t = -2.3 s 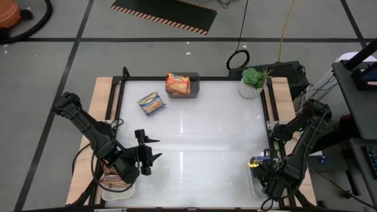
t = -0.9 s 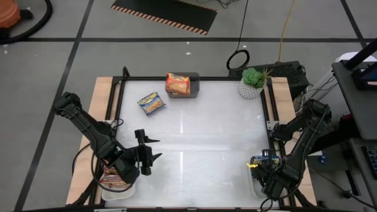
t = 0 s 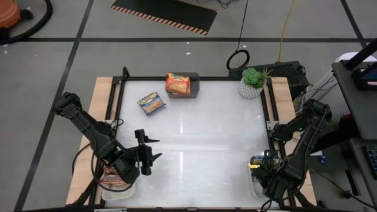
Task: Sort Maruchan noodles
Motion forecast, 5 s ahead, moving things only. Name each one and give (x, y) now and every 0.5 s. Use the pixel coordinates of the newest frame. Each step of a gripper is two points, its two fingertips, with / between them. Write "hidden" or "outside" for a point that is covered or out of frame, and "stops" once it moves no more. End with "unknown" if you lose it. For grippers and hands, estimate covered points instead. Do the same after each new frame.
robot's left gripper: (160, 141)/(162, 153) (160, 141)/(162, 153) (160, 141)/(162, 153) (160, 141)/(162, 153) (160, 140)/(162, 152) (154, 128)/(159, 138) (151, 120)/(157, 129) (150, 115)/(156, 123) (149, 113)/(154, 119) (142, 111)/(145, 114) (144, 109)/(147, 112)
robot's right gripper: (263, 177)/(264, 167) (254, 171)/(255, 161) (238, 161)/(240, 151) (221, 156)/(223, 145) (220, 158)/(221, 148) (214, 152)/(216, 142) stops

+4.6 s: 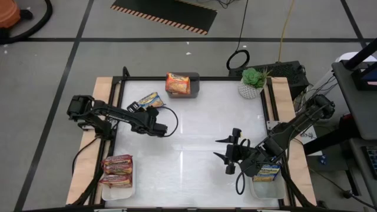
blue Maruchan noodle packet: (151, 104) (151, 104) (151, 104) (151, 104) (151, 104) (151, 104) (148, 105) (149, 114) (151, 121) stops
robot's left gripper: (142, 110)/(145, 113) (144, 109)/(147, 112) (147, 109)/(151, 113) (148, 110)/(152, 113) (147, 108)/(151, 111) (147, 112)/(150, 116) (147, 117)/(149, 121) (151, 123)/(153, 128) (156, 132)/(157, 137) (155, 138)/(156, 143) (157, 129)/(159, 133)

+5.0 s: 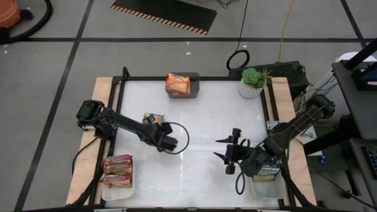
blue Maruchan noodle packet: (152, 122) (152, 122) (153, 122) (154, 123) (160, 128) (162, 129) (162, 130) (162, 130) (163, 131) (168, 139) (173, 147)
robot's left gripper: (157, 129)/(159, 133) (157, 120)/(161, 124) (151, 118)/(154, 121) (154, 116)/(158, 119) (168, 129)/(170, 133) (173, 139)/(175, 145) (166, 124)/(168, 128) (164, 124)/(164, 124) (162, 123)/(162, 123) (154, 123)/(154, 123) (163, 130)/(163, 130)

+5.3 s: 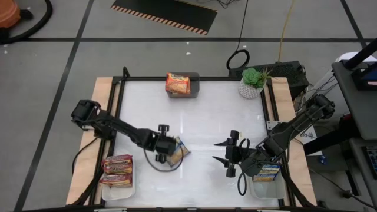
blue Maruchan noodle packet: (176, 151) (176, 153) (177, 154) (177, 155) (180, 157) (183, 159) (183, 159) (183, 159) stops
robot's left gripper: (169, 141)/(169, 141) (172, 142)/(172, 142) (170, 135)/(170, 136) (170, 129)/(170, 130) (173, 130)/(173, 131) (189, 139)/(190, 140) (183, 147)/(183, 148) (173, 167)/(173, 167) (167, 168)/(167, 168) (166, 167)/(166, 167) (168, 158)/(168, 159)
robot's right gripper: (213, 156)/(214, 145) (213, 156)/(214, 145) (213, 156)/(214, 145) (213, 156)/(214, 145) (213, 156)/(214, 145) (212, 153)/(215, 143) (210, 147)/(213, 138) (205, 148)/(207, 139) (200, 149)/(201, 141) (202, 151)/(202, 149) (195, 152)/(195, 152)

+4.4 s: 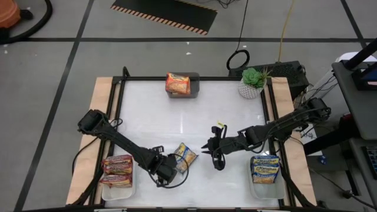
blue Maruchan noodle packet: (183, 158) (185, 157) (187, 156) (187, 156) stops
robot's left gripper: (165, 167)/(165, 168) (166, 160)/(166, 161) (178, 140)/(179, 141) (169, 140)/(170, 141) (174, 159)/(174, 159) (176, 157)/(176, 157) (179, 148)/(179, 149) stops
robot's right gripper: (201, 152)/(201, 148) (195, 152)/(195, 152) (196, 152)/(196, 152) (198, 150)/(198, 150) (199, 150)/(199, 150) (199, 153)/(199, 153) (198, 161)/(198, 161) (203, 162)/(203, 162) (207, 158)/(208, 155) (203, 158)/(204, 149) (201, 157)/(200, 151)

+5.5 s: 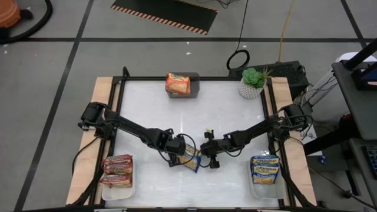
blue Maruchan noodle packet: (190, 158) (195, 152) (200, 146) (206, 142) (215, 145) (216, 151) (216, 151) (215, 151) (215, 151) stops
robot's left gripper: (178, 149)/(178, 150) (173, 144)/(173, 145) (172, 144)/(172, 145) (177, 145)/(178, 153) (192, 149)/(193, 160) (196, 152)/(197, 164) (196, 149)/(198, 166) (198, 145)/(200, 164) (208, 149)/(210, 167) (208, 148)/(211, 167) (210, 150)/(212, 164)
robot's right gripper: (200, 153)/(200, 153) (204, 146)/(204, 146) (208, 141)/(208, 141) (214, 134)/(214, 134) (228, 137)/(228, 137) (228, 142)/(228, 142) (227, 142)/(227, 142) (227, 142)/(227, 142) (227, 141)/(227, 141) (226, 141)/(226, 141) (223, 143)/(223, 143)

